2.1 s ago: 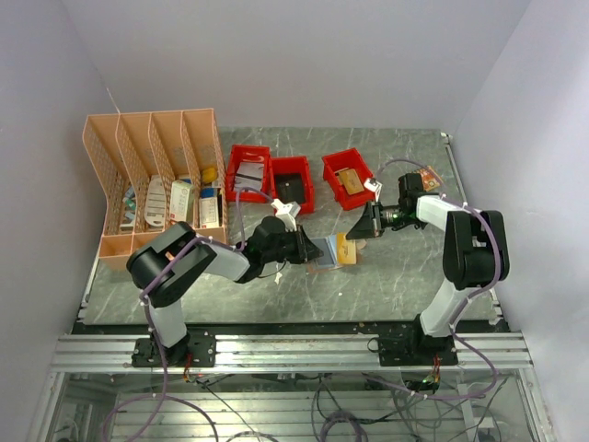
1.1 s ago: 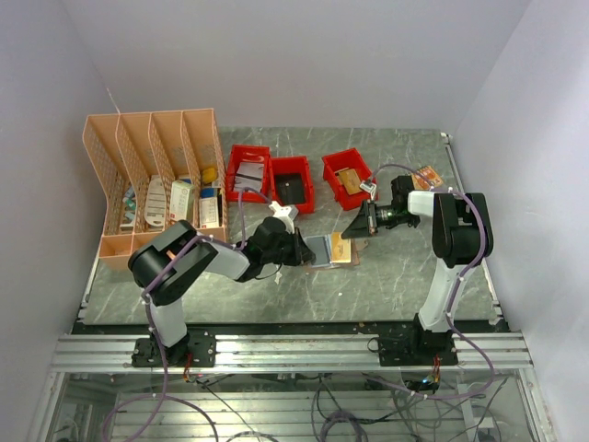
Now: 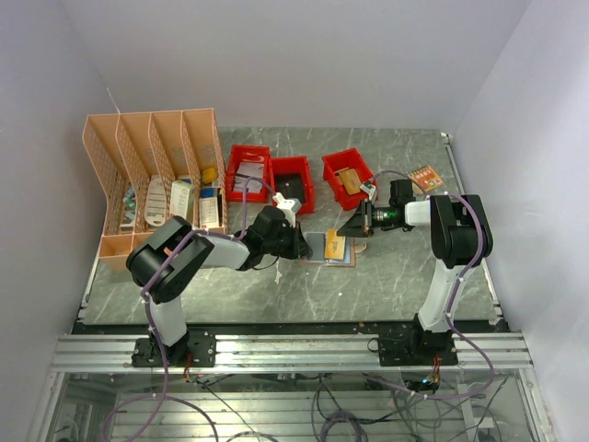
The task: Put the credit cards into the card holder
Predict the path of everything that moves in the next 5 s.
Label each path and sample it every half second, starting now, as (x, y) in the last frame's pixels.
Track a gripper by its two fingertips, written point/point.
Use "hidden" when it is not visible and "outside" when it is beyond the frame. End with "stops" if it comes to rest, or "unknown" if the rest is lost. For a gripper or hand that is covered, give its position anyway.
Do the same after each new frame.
gold credit card: (335, 244) (334, 245) (331, 246) (331, 247) (330, 247) (328, 246) (327, 248) (325, 249) (322, 250) hidden hidden
robot's left gripper: (310, 251)/(310, 251) (310, 251)/(310, 251) (310, 251)/(310, 251) (310, 250)/(310, 250) (311, 250)/(311, 250) (311, 250)/(311, 250) (311, 250)/(311, 250) (311, 250)/(311, 250) (322, 250)/(325, 250) (338, 249)/(341, 250) (331, 249)/(336, 250)
robot's right gripper: (337, 233)/(337, 233) (337, 234)/(337, 235) (335, 235)/(335, 236) (334, 237)/(334, 237) (333, 236)/(334, 237) (330, 236)/(331, 236) (330, 239)/(331, 239) (324, 239)/(325, 239) stops

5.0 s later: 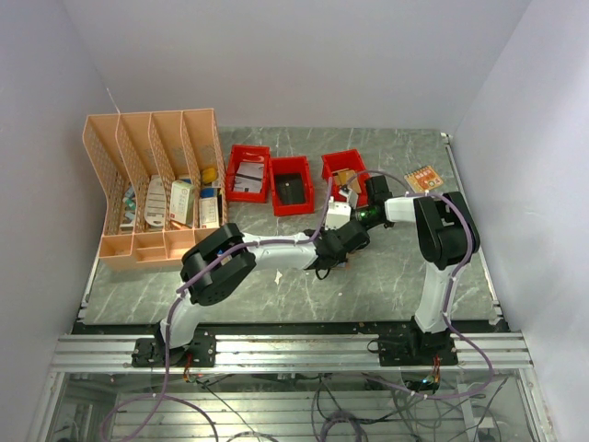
robot's left gripper: (332, 249)/(336, 250) (321, 248)/(331, 248) (315, 246)/(324, 246) (295, 242)/(308, 243) (294, 250)/(308, 250) (297, 250)/(309, 249) (293, 254)/(303, 253) (294, 250)/(294, 250) (298, 249)/(298, 249) (300, 249)/(300, 249) (294, 251)/(296, 251)

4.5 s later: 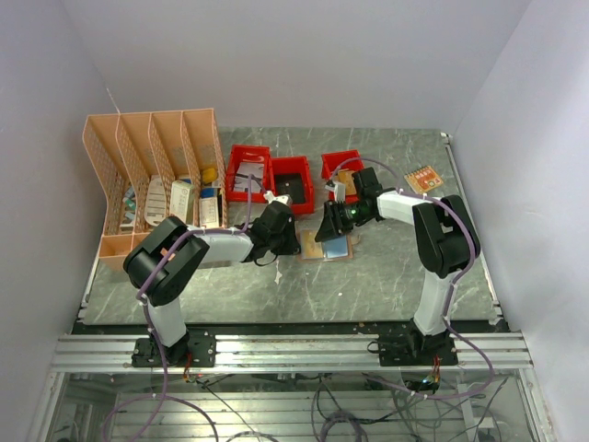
robot's left gripper: (300, 249)/(300, 249) (293, 252)/(295, 252) (293, 249)/(295, 249) (308, 242)/(309, 242) (314, 244)/(316, 244) (317, 239)/(324, 238) (319, 240)/(325, 239) (319, 240)/(323, 240) (318, 240)/(325, 239) (334, 241)/(341, 240) (313, 235)/(324, 235)
robot's right gripper: (315, 240)/(320, 239) (320, 236)/(324, 233) (351, 234)/(353, 233) (341, 247)/(342, 246) (330, 249)/(331, 248) (328, 249)/(328, 249) (328, 249)/(329, 249) (331, 247)/(331, 247) (340, 237)/(341, 237) (351, 225)/(352, 224) (331, 245)/(332, 244)

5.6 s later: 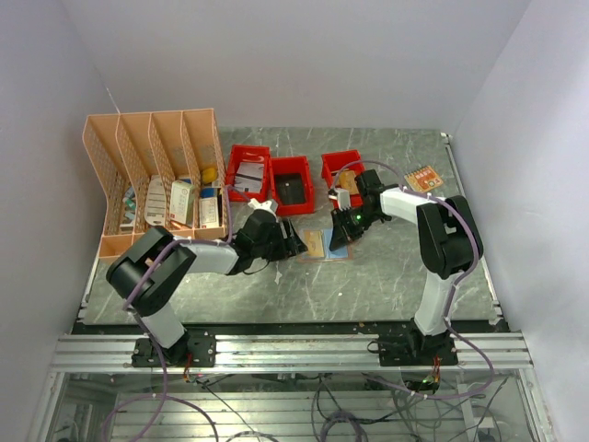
brown leather card holder: (324, 245) (325, 245) (328, 244) (333, 242) (339, 241) (343, 240) (344, 240) (343, 241) (340, 244) stops
robot's left gripper: (288, 252)/(305, 247) (297, 245)/(310, 240) (307, 245)/(316, 242) (334, 231)/(345, 229) (346, 239)/(353, 238) (347, 238)/(347, 238) (345, 240)/(345, 240) (350, 242)/(350, 242) (341, 244)/(341, 244) (335, 239)/(336, 239) (333, 239)/(333, 239)
robot's right gripper: (331, 249)/(332, 248) (330, 249)/(332, 248) (333, 245)/(335, 244) (363, 222)/(368, 220) (365, 220)/(372, 218) (361, 231)/(366, 229) (363, 235)/(364, 235) (350, 222)/(351, 222) (344, 232)/(345, 231) (343, 233)/(344, 232) (339, 229)/(340, 229)

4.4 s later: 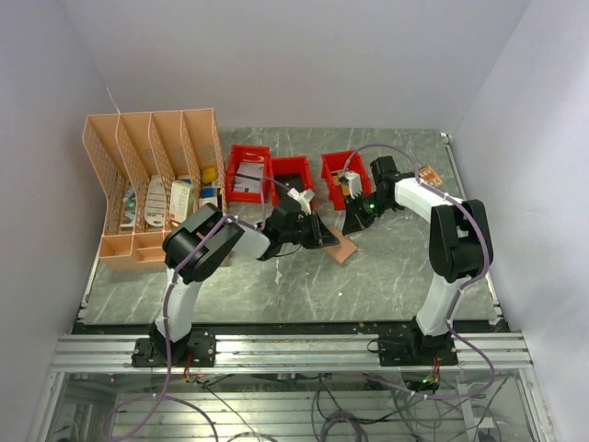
robot's right gripper: (343, 233)/(344, 232) (341, 228)/(342, 227) (339, 237)/(340, 236) (340, 239)/(342, 237) (342, 237)/(343, 236) (349, 223)/(358, 206) (349, 242)/(350, 220) (347, 236)/(347, 224) stops

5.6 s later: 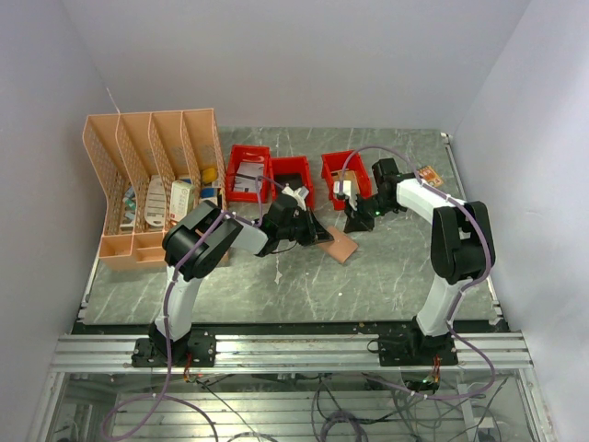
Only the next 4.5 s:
robot's right gripper: (345, 232)/(345, 230) (340, 238)/(340, 237) (340, 240)/(340, 239) (340, 241)/(340, 239) (340, 241)/(339, 240) (339, 242)/(339, 241) (339, 244)/(339, 242) (333, 252)/(333, 250) (330, 268)/(329, 265) (342, 232)/(342, 228)

